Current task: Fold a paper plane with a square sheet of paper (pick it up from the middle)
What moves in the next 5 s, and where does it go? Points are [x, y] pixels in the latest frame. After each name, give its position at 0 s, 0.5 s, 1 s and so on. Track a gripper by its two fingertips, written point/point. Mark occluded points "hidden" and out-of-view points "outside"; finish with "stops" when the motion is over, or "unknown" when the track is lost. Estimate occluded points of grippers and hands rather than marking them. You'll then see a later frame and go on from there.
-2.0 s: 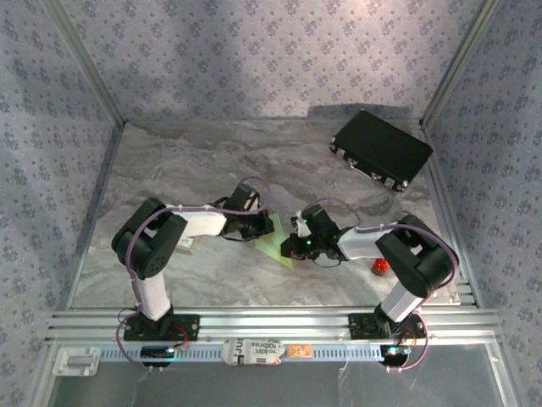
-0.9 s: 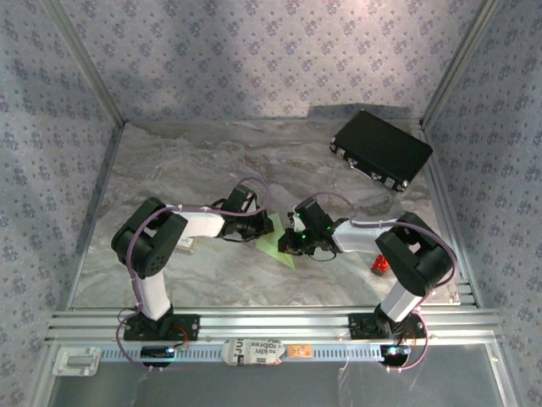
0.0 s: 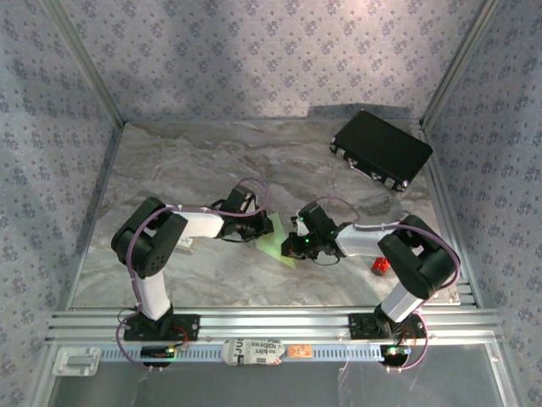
robot's left gripper: [272, 231]/[272, 231] [272, 231]/[272, 230] [272, 231]/[272, 231] [272, 231]/[273, 231] [272, 231]/[273, 231] [272, 231]/[273, 231] [272, 231]/[272, 231] [272, 230]/[274, 229] [283, 238]/[283, 238] [272, 233]/[272, 233] [256, 219]/[257, 219]
robot's right gripper: [282, 253]/[282, 254] [285, 255]/[285, 255] [289, 260]/[289, 260] [298, 268]/[298, 268] [294, 259]/[294, 259] [294, 269]/[294, 269] [290, 258]/[290, 258] stops

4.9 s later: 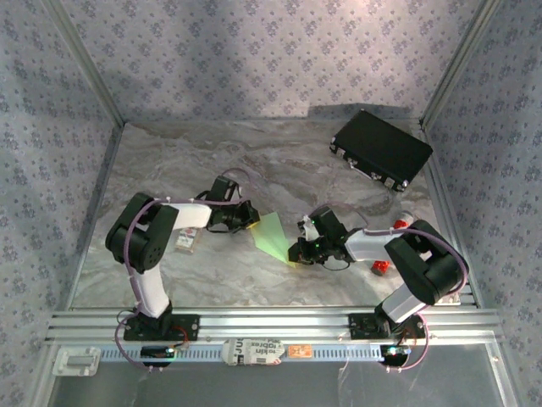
robot's left gripper: [258, 221]/[259, 221] [257, 213]/[259, 212] [274, 233]/[276, 233] [276, 232]/[278, 232] [277, 233]/[278, 233] [277, 233]/[278, 233] [277, 233]/[278, 232] stops
robot's right gripper: [288, 259]/[288, 259] [288, 259]/[288, 259] [289, 259]/[289, 259] [289, 259]/[290, 259] [292, 258]/[294, 258] [296, 260]/[303, 263] [296, 265]/[302, 268] [293, 263]/[299, 265] [292, 256]/[297, 259] [292, 253]/[295, 256] [292, 253]/[293, 253]

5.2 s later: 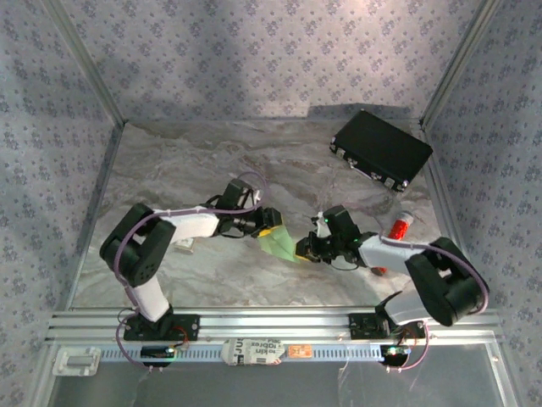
light green folded paper: [277, 239] [296, 215] [303, 220] [309, 224] [301, 234] [294, 241] [296, 240] [297, 239] [300, 238] stops
robot's left gripper: [273, 230]/[283, 224] [259, 215]/[272, 210] [241, 213]/[254, 207] [226, 211]/[239, 203] [220, 215]/[233, 206] [226, 217]/[236, 210] [234, 222]/[244, 215] [238, 224]/[248, 218] [242, 225]/[250, 218] [268, 225]/[273, 222] [300, 227]/[304, 225]
robot's right gripper: [294, 253]/[295, 253] [310, 235]/[311, 235] [332, 234]/[333, 234] [325, 240]/[326, 240] [291, 257]/[298, 252] [305, 246]/[308, 246] [298, 246]/[299, 247] [295, 249]/[296, 250] [291, 245]/[293, 248] [313, 237]/[316, 240] [322, 245]/[325, 248]

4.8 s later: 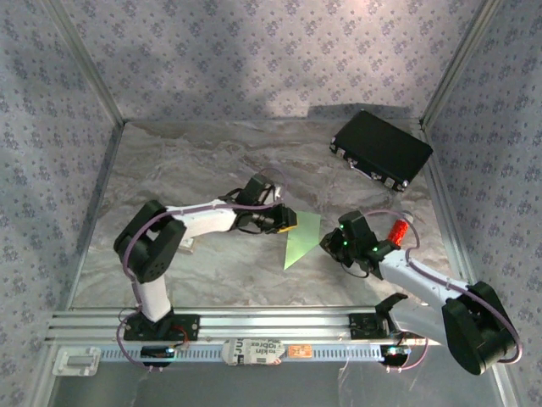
light green folded paper: [302, 237] [302, 237] [294, 245] [290, 248] stops
robot's left gripper: [292, 226]/[297, 224] [298, 232]/[301, 231] [289, 243]/[291, 242] [285, 242]/[288, 241] [283, 237]/[286, 236] stops
robot's right gripper: [323, 244]/[326, 246] [320, 245]/[324, 248] [317, 244]/[323, 248] [309, 248]/[315, 252] [304, 248]/[310, 252] [302, 248]/[308, 253] [301, 250]/[307, 255] [299, 246]/[305, 250] [302, 236]/[308, 241] [302, 239]/[309, 243] [295, 237]/[301, 241]

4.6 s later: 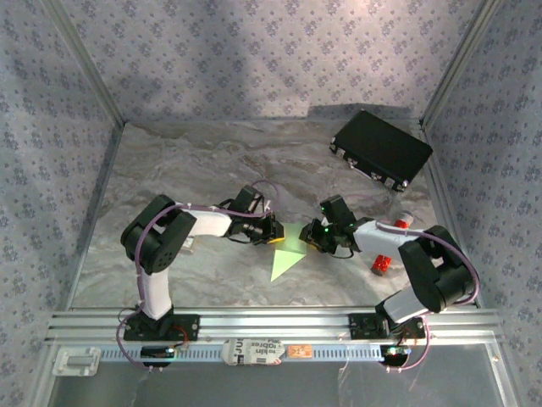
robot's right gripper: [301, 239]/[307, 243] [294, 236]/[300, 240] [294, 233]/[301, 239] [302, 247]/[310, 253] [300, 249]/[307, 254] [296, 245]/[302, 250] [298, 240]/[303, 245] [296, 237]/[301, 241] [294, 233]/[299, 237] stops

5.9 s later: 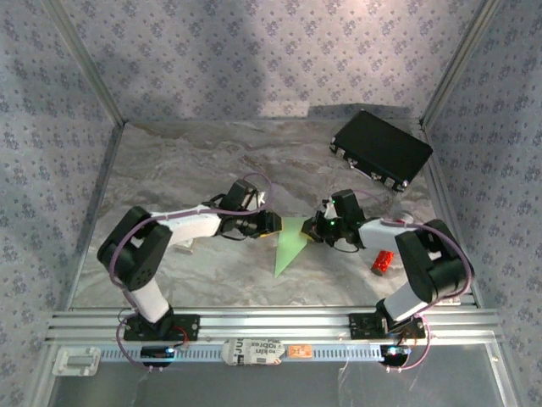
light green folded paper: [292, 243] [296, 241] [298, 239] [298, 239] [299, 237] [299, 234] stops
robot's left gripper: [274, 232]/[282, 229] [282, 251]/[293, 256] [278, 257]/[288, 264] [280, 255]/[288, 260] [280, 254]/[288, 259] [281, 253]/[289, 259] [280, 252]/[287, 258] [281, 253]/[287, 257] stops
robot's right gripper: [300, 231]/[301, 231] [303, 227]/[303, 228] [304, 225]/[304, 226] [304, 226]/[305, 227] [304, 226]/[305, 227] [304, 227]/[305, 228] [304, 227]/[305, 228] [304, 226]/[305, 228] [304, 226]/[305, 227] [304, 225]/[306, 227] [317, 219]/[323, 228]

